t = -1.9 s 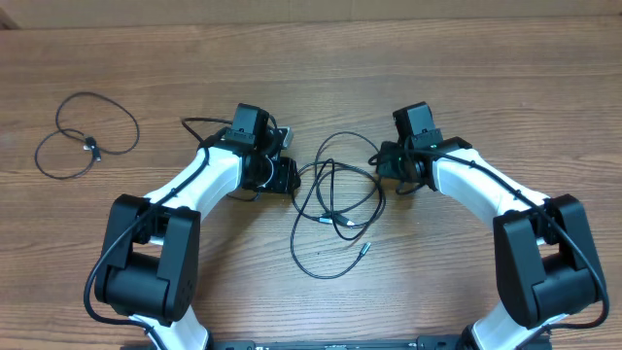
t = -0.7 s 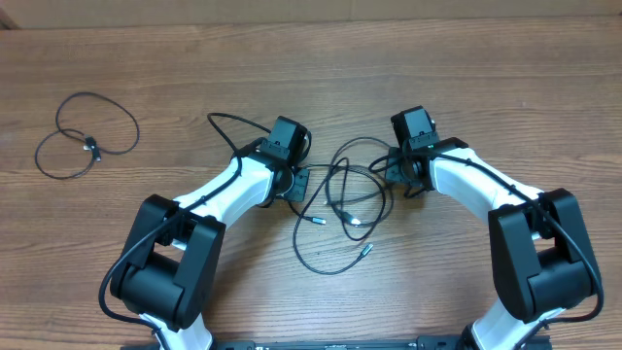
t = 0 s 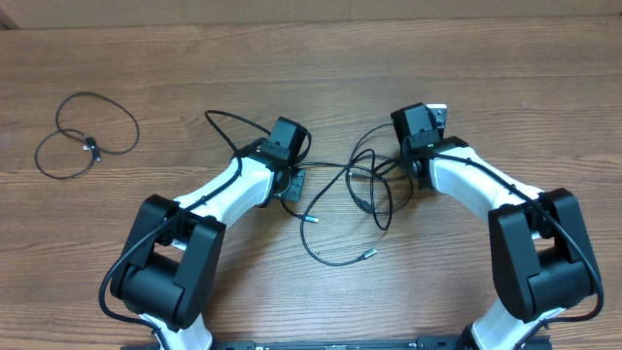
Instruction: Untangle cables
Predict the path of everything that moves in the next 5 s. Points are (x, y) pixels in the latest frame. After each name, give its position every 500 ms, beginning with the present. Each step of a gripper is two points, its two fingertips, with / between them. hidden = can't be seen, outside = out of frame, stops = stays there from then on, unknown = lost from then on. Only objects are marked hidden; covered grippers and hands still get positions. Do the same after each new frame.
black cable with black plugs: (382, 174) (384, 170) (387, 166) (394, 166) (405, 170) (414, 174) (417, 176) (417, 174) (422, 175) (426, 177) (426, 178)
robot's right gripper: (430, 153)/(433, 153) (445, 109)/(448, 109) (411, 148)/(431, 146) (418, 155)/(442, 157) (434, 172)/(458, 175) (471, 179)/(507, 187) (473, 187)/(520, 189) (434, 183)/(480, 192) (444, 208)/(489, 221) (428, 195)/(472, 211) (393, 197)/(431, 211)

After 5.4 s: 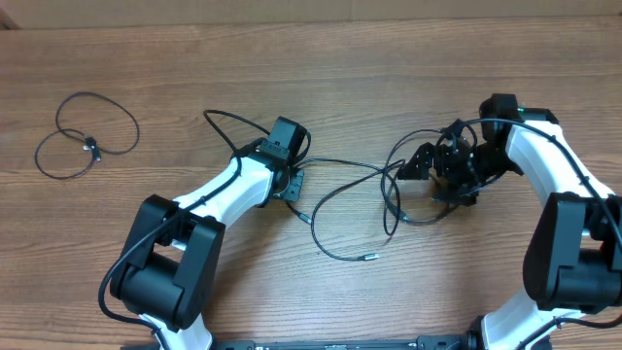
black cable with silver plugs: (344, 203) (342, 203) (344, 204) (346, 205) (349, 203) (347, 201) (344, 199) (311, 194) (296, 189) (305, 185) (308, 184)
black cable with black plugs: (426, 179) (426, 179) (426, 179) (426, 180) (426, 180) (426, 180) (425, 184) (396, 180) (378, 175) (383, 170) (394, 164)
robot's left gripper: (272, 183)/(288, 186) (270, 183)/(291, 187) (293, 171)/(314, 173) (358, 173)/(373, 173) (374, 189)/(383, 188) (376, 186)/(385, 186) (378, 194)/(379, 194) (323, 192)/(323, 192) (320, 160)/(320, 160) (325, 164)/(325, 164) (354, 158)/(354, 158)
robot's right gripper: (400, 178)/(430, 195) (392, 174)/(415, 189) (397, 171)/(428, 185) (465, 167)/(501, 194) (476, 173)/(510, 203) (478, 165)/(511, 195) (478, 165)/(511, 195) (478, 165)/(511, 195) (478, 165)/(511, 195) (482, 154)/(515, 184) (484, 150)/(516, 180)

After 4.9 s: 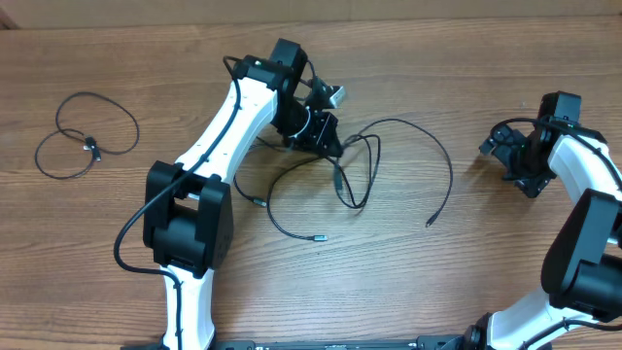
black cable with black plugs: (392, 163) (401, 165) (398, 164) (395, 162) (393, 165) (388, 175) (379, 181) stops
robot's left gripper: (344, 154)/(344, 154) (368, 159)/(368, 159) (360, 154)/(360, 154) (357, 144)/(357, 144) (352, 136)/(352, 136) (342, 151)/(342, 151) (326, 167)/(327, 167) (310, 171)/(322, 170) (324, 180)/(337, 180) (332, 174)/(350, 176) (325, 165)/(363, 172)
robot's right gripper: (483, 151)/(516, 181) (454, 158)/(479, 191) (407, 154)/(419, 174) (366, 148)/(380, 166) (352, 183)/(374, 196) (355, 192)/(386, 208) (352, 192)/(385, 207) (350, 192)/(384, 207) (368, 179)/(393, 197) (426, 173)/(448, 197) (476, 172)/(503, 205)

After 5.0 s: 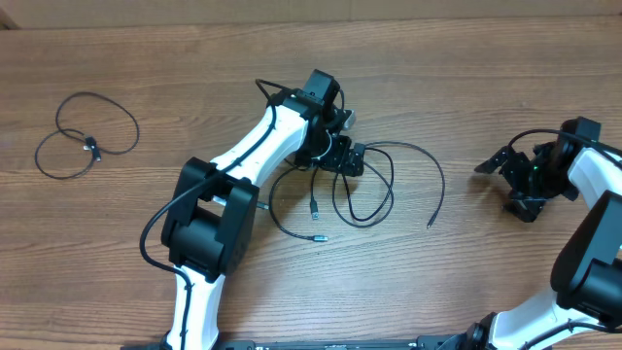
robot's left gripper: (324, 165)/(362, 171) (341, 167)/(368, 174) (345, 171)/(372, 179) (346, 172)/(364, 176) (338, 163)/(359, 169) (335, 154)/(352, 157) (340, 159)/(354, 161) (340, 171)/(353, 172) (351, 165)/(351, 165) (386, 182)/(386, 182) (405, 207)/(405, 207)

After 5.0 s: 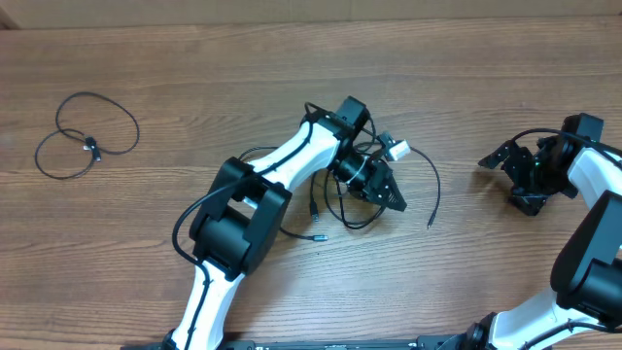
robot's left gripper: (404, 208)/(405, 208) (385, 211)/(385, 211) (384, 206)/(387, 206) (373, 193)/(375, 193) (398, 199)/(398, 199) (396, 211)/(396, 211) (381, 203)/(381, 203) (373, 199)/(373, 199) (365, 207)/(370, 209) (369, 206)/(377, 210) (373, 206)/(383, 210)

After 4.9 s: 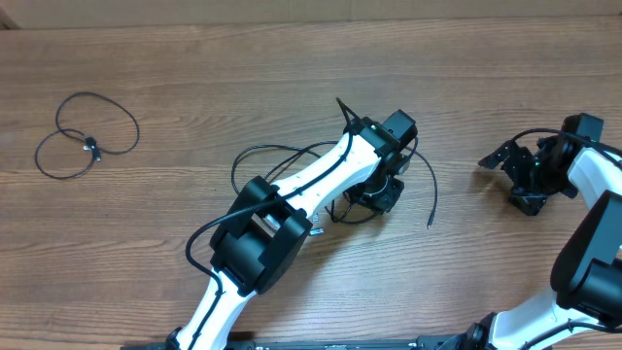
robot's left gripper: (373, 206)/(383, 211) (376, 204)/(386, 208) (373, 208)/(386, 214) (374, 208)/(392, 218) (369, 205)/(406, 225) (375, 210)/(395, 222) (381, 213)/(400, 222) (383, 217)/(390, 219) (386, 223)/(396, 225) (392, 226)/(392, 226) (387, 227)/(388, 227)

